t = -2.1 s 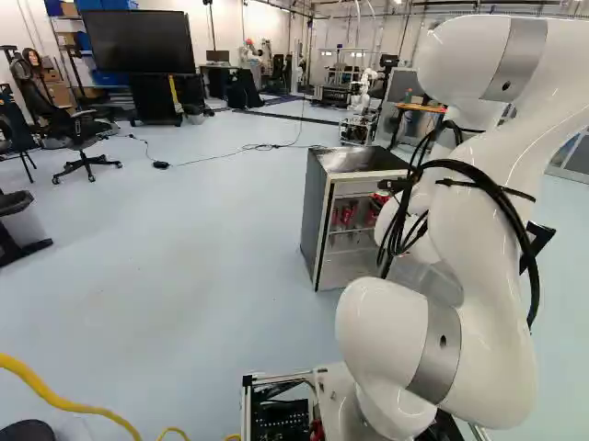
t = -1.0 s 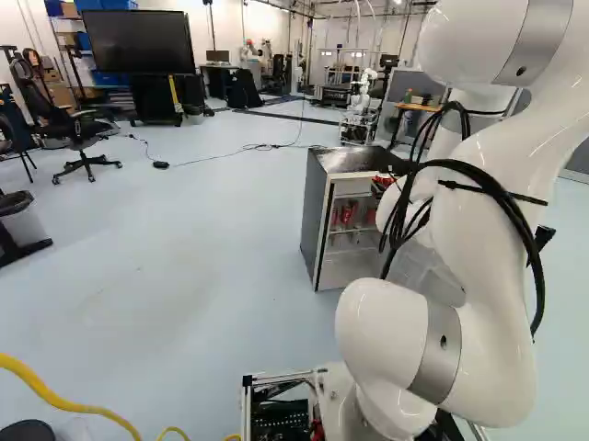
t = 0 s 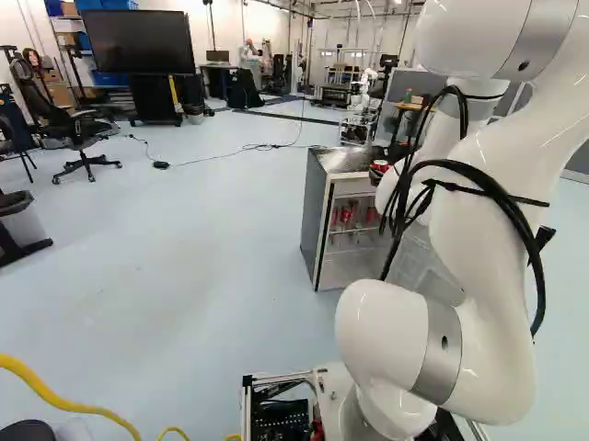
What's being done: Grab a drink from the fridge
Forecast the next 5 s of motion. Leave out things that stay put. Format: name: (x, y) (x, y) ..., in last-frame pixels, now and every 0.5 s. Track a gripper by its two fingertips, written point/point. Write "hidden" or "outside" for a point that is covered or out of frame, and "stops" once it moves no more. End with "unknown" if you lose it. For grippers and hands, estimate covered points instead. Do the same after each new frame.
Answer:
red soda can: (378, 174) (375, 165) (370, 164) (366, 163) stops
robot gripper: (370, 171)/(389, 172) (367, 164)/(387, 164) (362, 163)/(380, 164) (358, 162)/(376, 163) (356, 160)/(374, 161) (355, 160)/(372, 161) (354, 160)/(372, 161) (347, 159)/(380, 161) (350, 160)/(384, 162) (361, 156)/(396, 158) (379, 152)/(413, 155)

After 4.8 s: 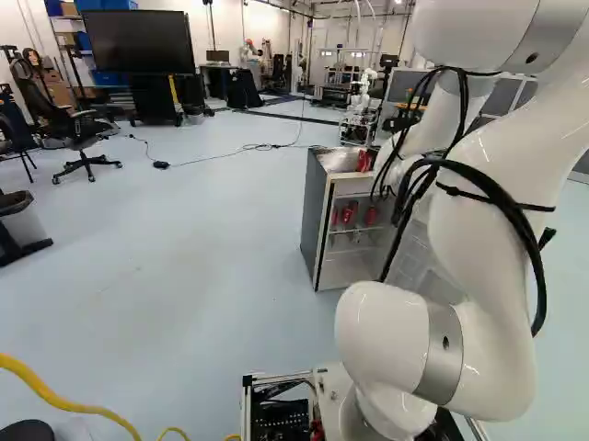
robot gripper: (370, 153)/(405, 156) (392, 150)/(426, 153) (411, 149)/(445, 153) (433, 150)/(467, 154) (450, 153)/(482, 158) (465, 158)/(498, 164) (478, 166)/(511, 172) (488, 179)/(520, 186) (493, 193)/(524, 200) (495, 207)/(526, 215) (496, 220)/(527, 228)

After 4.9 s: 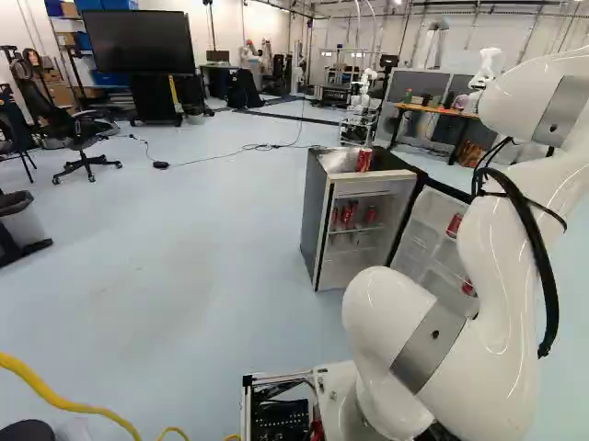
mini fridge door: (460, 257) (460, 257) (460, 257) (460, 257) (460, 257) (458, 258) (455, 259) (449, 261) (443, 261) (437, 262) (429, 262)
robot gripper: (496, 218)/(527, 226) (495, 229)/(526, 237) (494, 231)/(524, 240) (494, 233)/(524, 241) (495, 233)/(526, 241) (496, 234)/(527, 242) (495, 234)/(527, 243) (492, 234)/(525, 243) (486, 234)/(520, 242) (481, 233)/(516, 241) (473, 232)/(509, 240)

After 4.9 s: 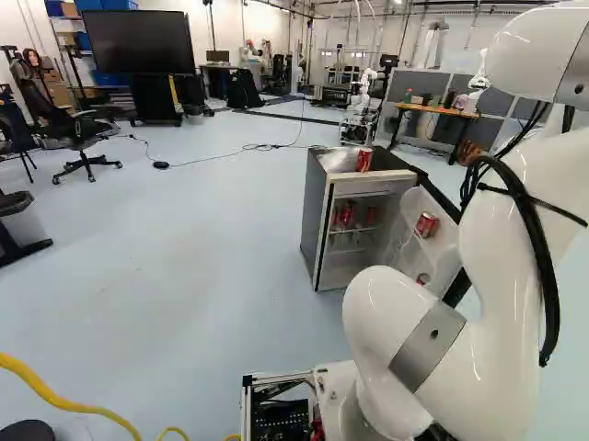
mini fridge door: (431, 262) (424, 262) (420, 262) (414, 261) (406, 260) (399, 259) (392, 257) (387, 255) (379, 254) (375, 251) (371, 249)
robot gripper: (475, 232)/(511, 241) (467, 231)/(504, 239) (461, 228)/(498, 237) (451, 227)/(490, 234) (439, 225)/(480, 231) (426, 222)/(468, 227) (414, 220)/(456, 224) (403, 217)/(445, 221) (387, 213)/(430, 217) (375, 210)/(418, 213) (363, 206)/(406, 209)

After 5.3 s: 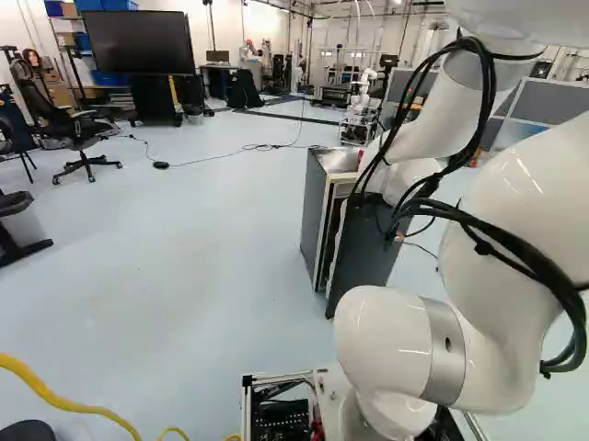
mini fridge door: (369, 247) (367, 245) (366, 242) (365, 240) (365, 239) stops
robot gripper: (356, 204)/(399, 207) (353, 199)/(394, 201) (351, 192)/(391, 194) (352, 183)/(390, 186) (354, 174)/(388, 178) (356, 167)/(387, 171) (356, 166)/(387, 170) (354, 165)/(386, 169) stops

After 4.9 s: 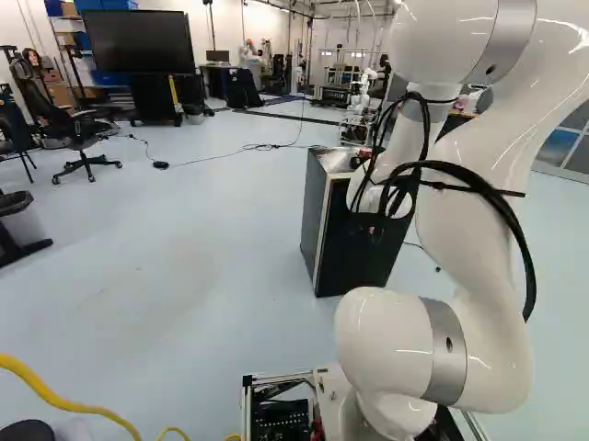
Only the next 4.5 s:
robot gripper: (352, 163)/(384, 166) (352, 163)/(384, 166) (350, 167)/(386, 170) (349, 171)/(388, 174) (347, 174)/(388, 176) (344, 170)/(384, 172) (341, 165)/(379, 168) (344, 165)/(380, 167) (346, 164)/(380, 166) (351, 162)/(375, 164)

